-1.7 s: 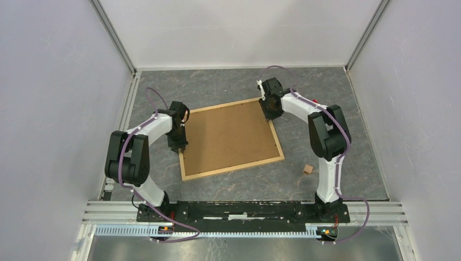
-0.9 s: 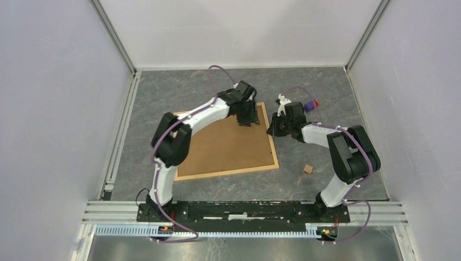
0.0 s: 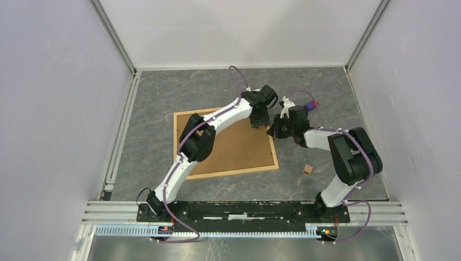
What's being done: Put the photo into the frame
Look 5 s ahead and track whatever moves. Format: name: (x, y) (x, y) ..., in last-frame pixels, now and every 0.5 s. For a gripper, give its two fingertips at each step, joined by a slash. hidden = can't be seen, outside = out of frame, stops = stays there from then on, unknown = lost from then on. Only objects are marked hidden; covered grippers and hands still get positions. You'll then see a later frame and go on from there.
robot's left gripper: (259, 127)/(265, 126) (259, 128)/(266, 126) (259, 128)/(265, 127) (258, 127)/(264, 126) (256, 126)/(263, 126) (230, 128)/(242, 127) (170, 143)/(183, 137) (173, 146)/(180, 143) stops

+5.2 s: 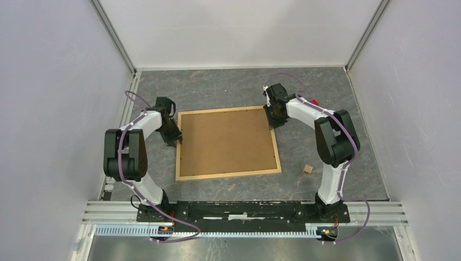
robot's left gripper: (176, 146)/(181, 143) (176, 146)/(181, 143) (176, 146)/(181, 143) (178, 138)/(189, 133) (175, 132)/(189, 128) (174, 146)/(183, 143) (175, 148)/(183, 146) stops
robot's right gripper: (271, 128)/(273, 128) (271, 130)/(273, 130) (269, 131)/(273, 130) (269, 137)/(281, 134) (272, 126)/(280, 124) (271, 124)/(275, 123) stops

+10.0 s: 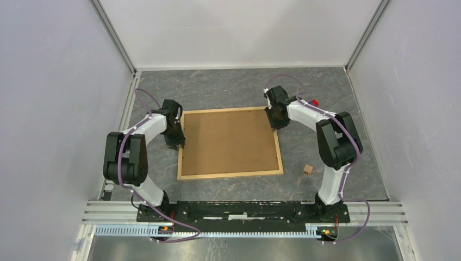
robot's left gripper: (177, 149)/(182, 147) (177, 149)/(182, 147) (187, 137)/(199, 133) (256, 127)/(265, 126) (258, 128)/(266, 127) stops
robot's right gripper: (274, 129)/(278, 128) (271, 130)/(276, 128) (275, 140)/(282, 139) (274, 141)/(274, 141) (271, 140)/(271, 140) stops

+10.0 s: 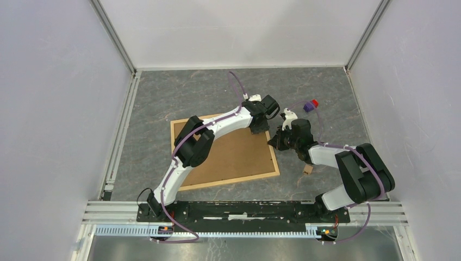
robot's left gripper: (256, 133)/(261, 132) (256, 133)/(262, 132) (256, 134)/(262, 133) (253, 134)/(262, 133) (205, 136)/(216, 134) (164, 149)/(172, 143) (168, 148)/(174, 143) (169, 148)/(176, 143) (170, 148)/(176, 143) (171, 148)/(177, 143) (172, 144)/(180, 138)
robot's right gripper: (270, 142)/(270, 142) (270, 142)/(270, 142) (270, 143)/(270, 143) (270, 144)/(270, 144) (271, 143)/(275, 142) (268, 135)/(271, 134) (268, 135)/(269, 134) (268, 135)/(270, 134) (268, 136)/(270, 135) (266, 138)/(270, 136) (260, 135)/(271, 130)

